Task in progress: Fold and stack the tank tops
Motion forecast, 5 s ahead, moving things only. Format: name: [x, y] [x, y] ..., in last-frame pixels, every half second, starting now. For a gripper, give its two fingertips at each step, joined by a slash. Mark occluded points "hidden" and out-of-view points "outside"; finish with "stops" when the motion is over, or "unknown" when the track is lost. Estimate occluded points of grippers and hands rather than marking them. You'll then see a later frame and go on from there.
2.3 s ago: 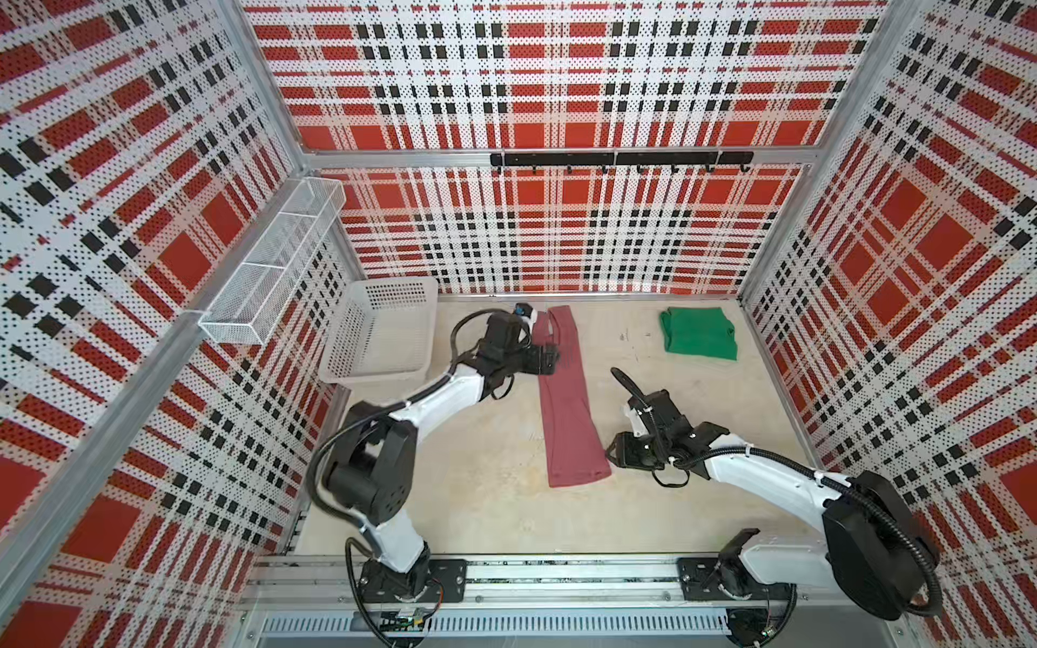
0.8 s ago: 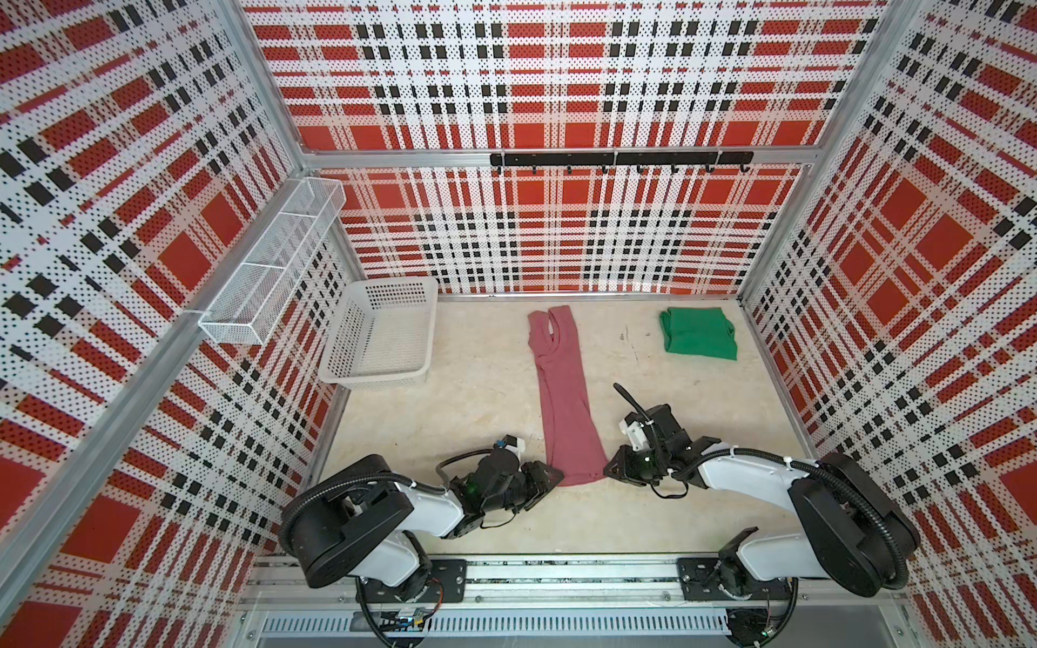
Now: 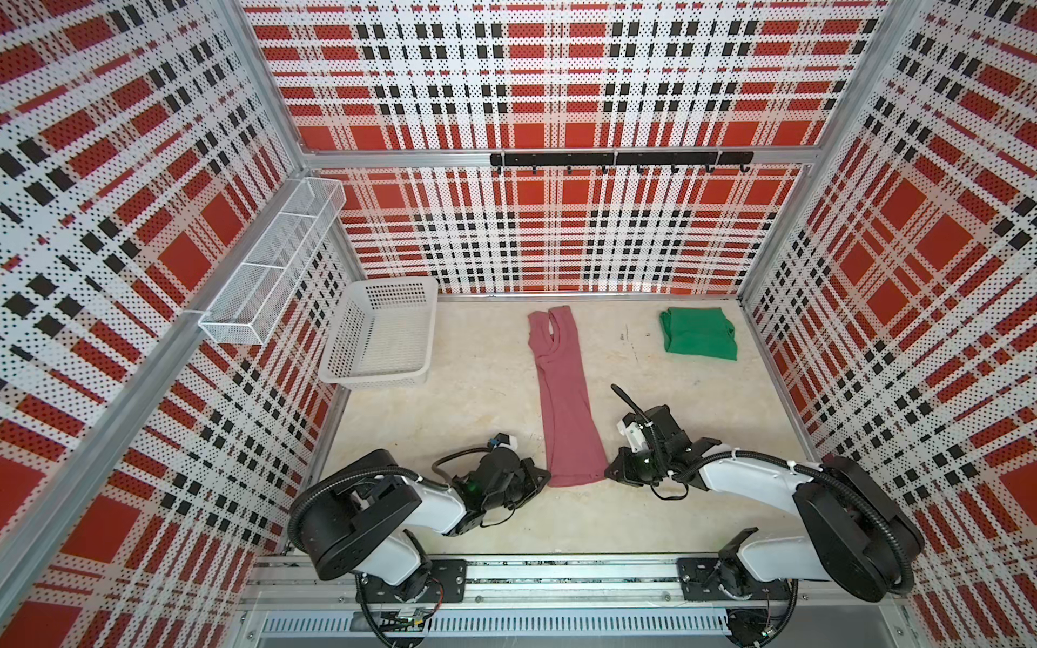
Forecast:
pink tank top: [569, 403] [565, 395] [562, 385] [561, 373] [560, 367] [558, 361] [563, 369] [574, 422] [574, 431] stops
robot's left gripper: [549, 477]/[549, 477] [547, 469]/[548, 468] [536, 435]/[536, 434] [539, 395]/[540, 395] [531, 368]/[536, 366] [547, 376]/[562, 372] [561, 401]/[577, 400] [572, 471]/[588, 472] [525, 428]/[544, 423] [533, 443]/[550, 438] [550, 440]/[551, 440]
robot's right gripper: [606, 476]/[607, 476] [605, 469]/[607, 469] [595, 420]/[597, 420] [588, 382]/[589, 382] [576, 358]/[589, 356] [584, 383]/[596, 383] [586, 414]/[592, 414] [608, 451]/[620, 452] [600, 432]/[619, 432] [593, 432]/[606, 434] [594, 435]/[596, 435]

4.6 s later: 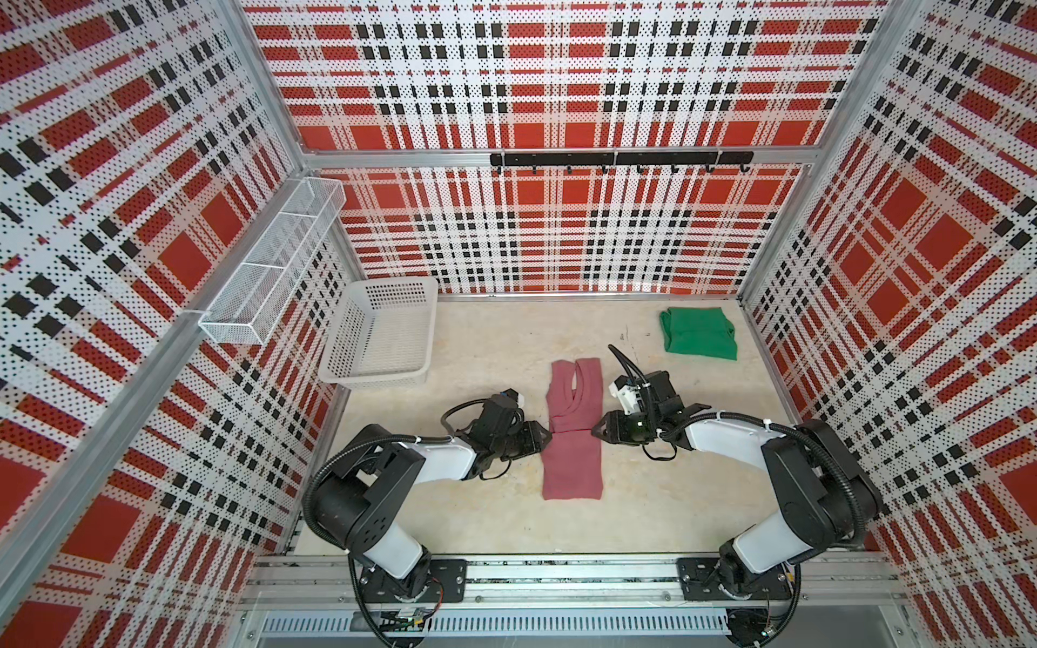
robot's left gripper: [538, 443]/[552, 438] [552, 435]/[553, 435] [554, 408]/[555, 408] [546, 409]/[558, 406] [569, 408]/[581, 405] [570, 416]/[580, 412] [570, 397]/[589, 391] [545, 458]/[559, 453] [542, 475]/[556, 470] [543, 492]/[559, 483] [548, 488]/[559, 480]
robot's right gripper: [592, 433]/[603, 435] [596, 430]/[597, 430] [601, 419]/[603, 419] [594, 409]/[609, 409] [589, 451]/[597, 451] [600, 475]/[607, 477] [599, 460]/[609, 461] [590, 479]/[597, 480] [606, 470]/[617, 472] [603, 484]/[615, 491] [594, 485]/[606, 493]

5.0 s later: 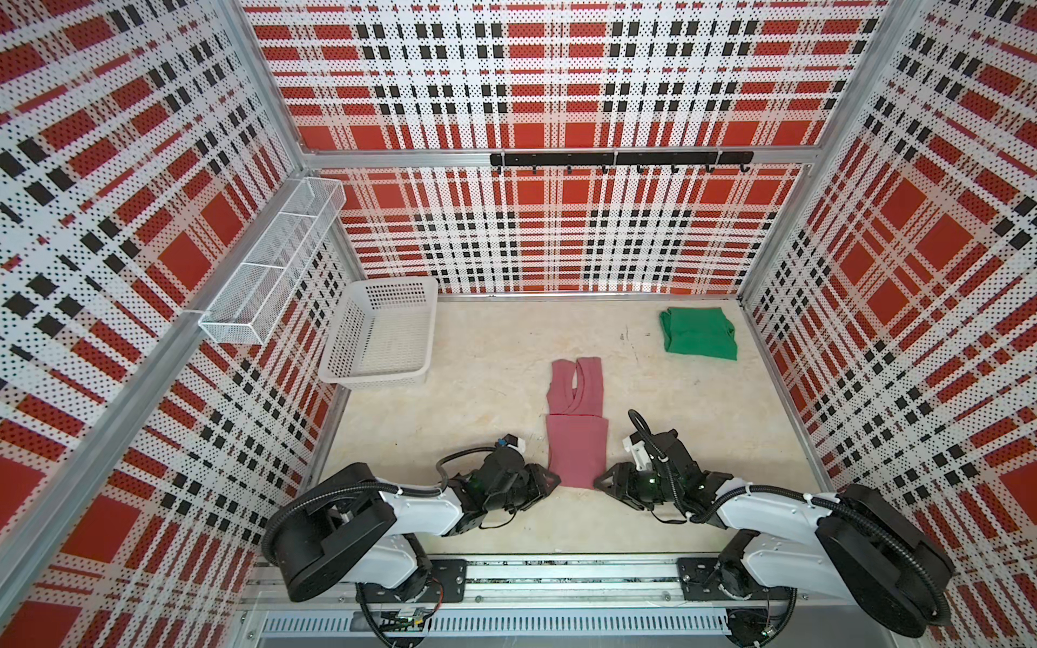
pink tank top: [577, 424] [577, 423] [577, 417] [577, 402] [576, 391] stops
robot's left gripper: [548, 488]/[559, 481] [550, 483]/[554, 480] [561, 460]/[562, 459] [556, 421]/[557, 420] [554, 385]/[555, 385] [559, 356]/[560, 356] [551, 344]/[565, 340] [562, 365]/[574, 362] [552, 377]/[568, 372] [532, 385]/[558, 374] [549, 404]/[566, 392]
robot's right gripper: [594, 486]/[607, 493] [598, 491]/[600, 492] [600, 468]/[601, 468] [600, 423]/[601, 423] [599, 388]/[600, 388] [599, 365]/[600, 365] [600, 359]/[618, 358] [584, 379]/[591, 380] [609, 377]/[620, 379] [599, 359]/[626, 361] [592, 378]/[611, 380]

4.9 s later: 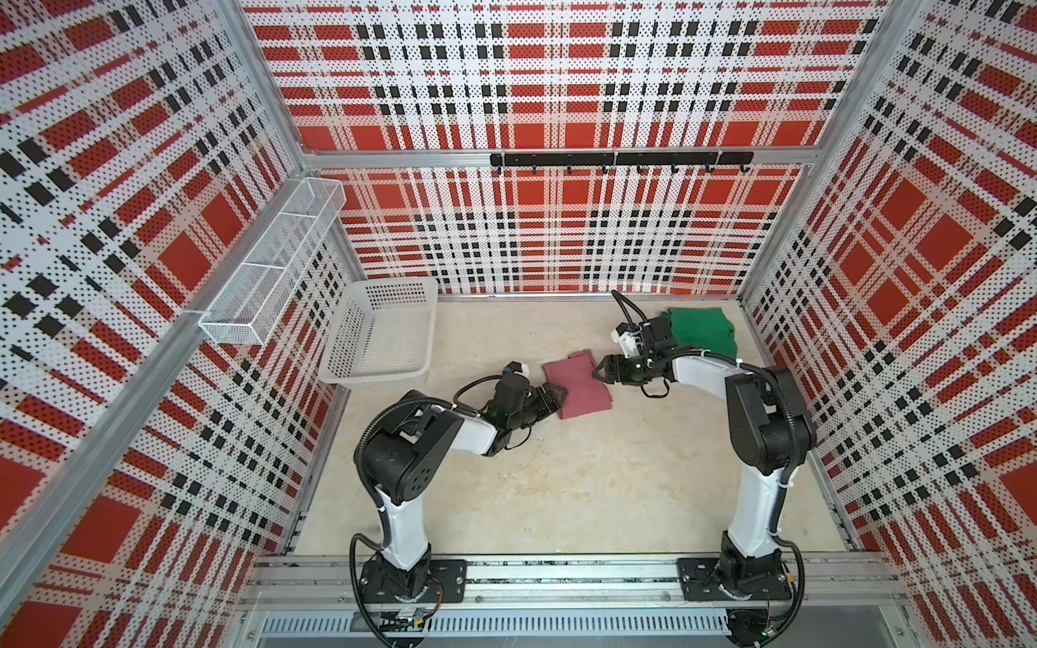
pink tank top: [578, 384] [578, 384] [578, 384] [592, 366] [619, 345] [619, 352] [630, 360] [647, 328] [690, 309] [690, 320] [690, 327]
robot's left gripper: [547, 405]/[567, 392] [548, 397]/[562, 386] [561, 389]/[563, 388] [580, 355]/[581, 354] [603, 340]/[607, 338] [547, 351]/[566, 335] [538, 342]/[559, 327] [544, 349]/[565, 336] [543, 351]/[565, 338] [542, 355]/[564, 341] [530, 355]/[554, 342]
robot's right gripper: [593, 374]/[611, 376] [581, 380]/[601, 380] [581, 384]/[591, 384] [596, 372]/[598, 372] [622, 342]/[624, 342] [624, 344]/[626, 344] [636, 360]/[638, 360] [649, 324]/[652, 324] [695, 303]/[697, 303] [696, 323]/[713, 328] [695, 309]/[726, 314]

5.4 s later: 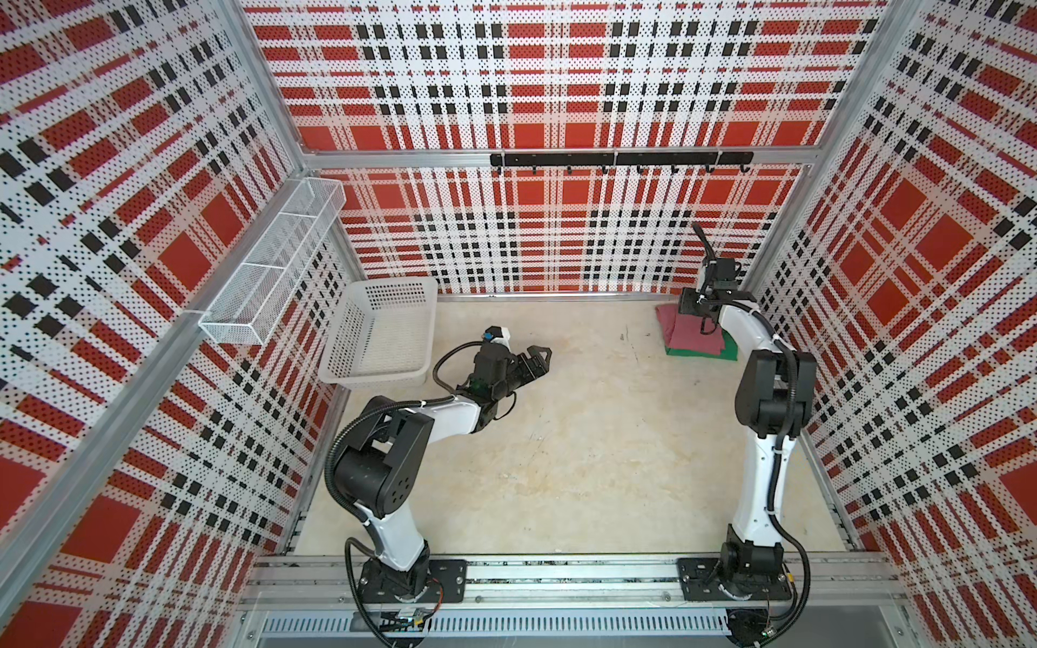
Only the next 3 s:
robot's left gripper: [526, 365]/[550, 352] [523, 371]/[548, 358] [524, 372]/[550, 359] [524, 372]/[550, 359] [518, 366]/[544, 353] [433, 344]/[471, 329] [390, 384]/[428, 369]
robot's right gripper: [682, 300]/[705, 303] [683, 311]/[697, 313] [690, 315]/[692, 315] [682, 306]/[684, 306] [662, 317]/[686, 318] [681, 335]/[720, 337] [670, 384]/[709, 384]

